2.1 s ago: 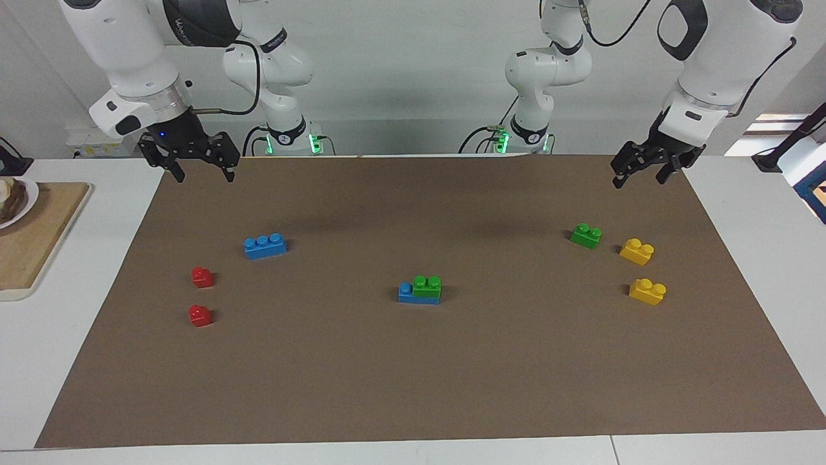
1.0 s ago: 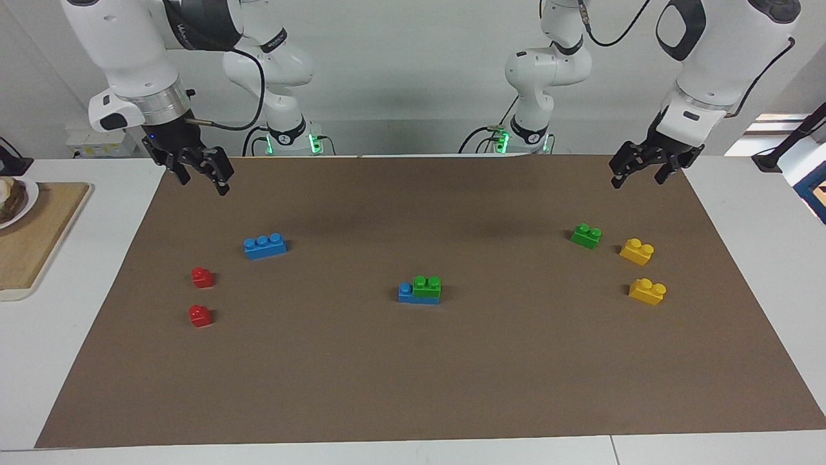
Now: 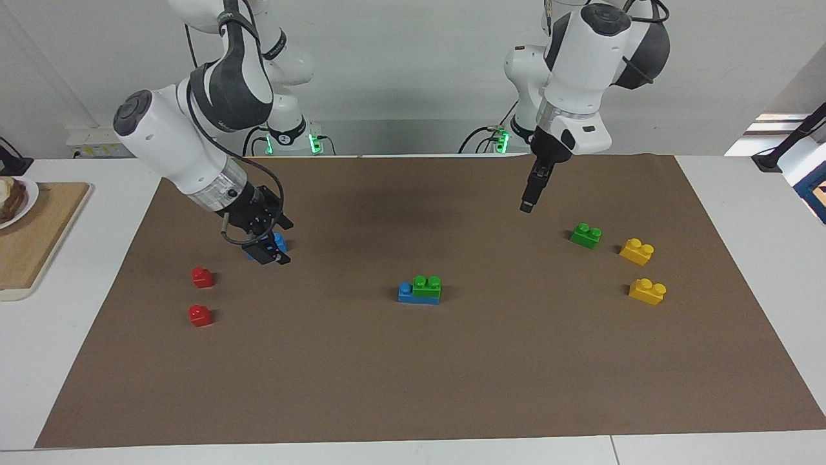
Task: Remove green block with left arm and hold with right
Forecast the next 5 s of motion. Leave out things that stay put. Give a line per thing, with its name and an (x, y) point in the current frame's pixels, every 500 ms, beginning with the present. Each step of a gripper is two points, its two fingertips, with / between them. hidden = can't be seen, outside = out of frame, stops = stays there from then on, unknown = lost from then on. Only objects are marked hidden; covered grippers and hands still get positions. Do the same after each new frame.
green block: (427, 287) (427, 287) (427, 287) (427, 287) (427, 287) (427, 287) (427, 287) (427, 287) (427, 286) (428, 284) (440, 275)
robot's left gripper: (527, 210)/(537, 185) (477, 238)/(477, 210) (443, 270)/(440, 239) (435, 291)/(429, 259) (436, 293)/(429, 261) (435, 295)/(428, 263) (435, 297)/(428, 266) (435, 297)/(428, 266) (435, 297)/(428, 266) (435, 294)/(431, 278) (438, 288)/(435, 276)
robot's right gripper: (290, 229)/(287, 261) (332, 249)/(326, 282) (361, 262)/(355, 295) (382, 272)/(377, 303) (396, 276)/(392, 307) (405, 274)/(403, 305) (405, 277)/(403, 307) (404, 285)/(402, 310) (405, 293)/(405, 304) stops

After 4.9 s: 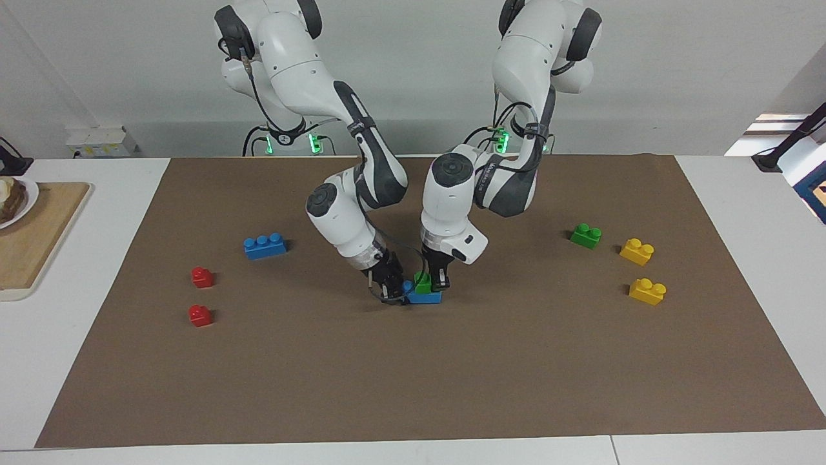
green block: (430, 282) (469, 258) (539, 255) (583, 263) (588, 271) (590, 279) stops
long blue block: (421, 293) (421, 293) (401, 296) (338, 299) (270, 291) (260, 286) stops
robot's left gripper: (436, 292)/(433, 280) (474, 266)/(470, 254) (548, 266)/(549, 254) (591, 274)/(594, 264) (595, 282)/(599, 272) (596, 292)/(600, 283) (598, 293)/(602, 283) (599, 296)/(608, 270) (610, 277)/(626, 253) (624, 242)/(658, 229) (626, 200)/(666, 192)
robot's right gripper: (406, 293)/(406, 304) (406, 293)/(406, 304) (388, 296)/(389, 308) (320, 304)/(322, 315) (250, 293)/(251, 305) (247, 288)/(248, 300) (249, 289)/(249, 301) (242, 279)/(241, 311) (216, 254)/(214, 286) (171, 210)/(190, 229) (169, 163)/(213, 165)

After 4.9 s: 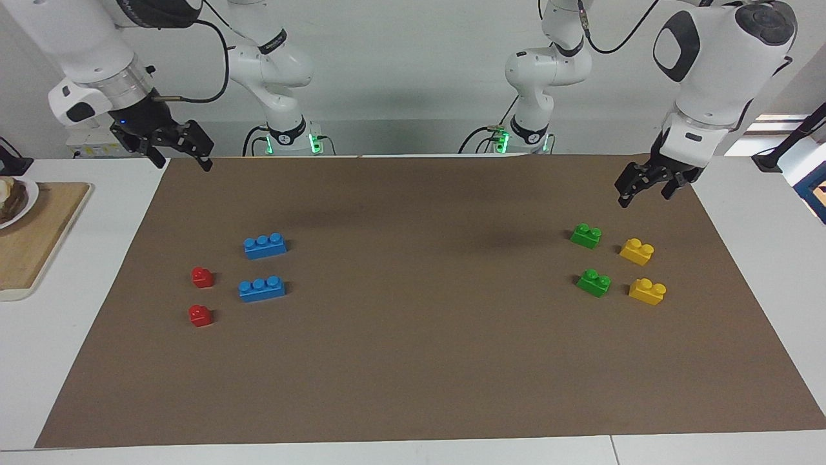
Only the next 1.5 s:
robot's left gripper: (626, 204)/(666, 196) (625, 188)/(667, 182) (623, 180)/(665, 175) (621, 179)/(662, 175)
robot's right gripper: (164, 165)/(207, 168) (198, 164)/(245, 163) (193, 168)/(239, 167) (192, 168)/(239, 168)

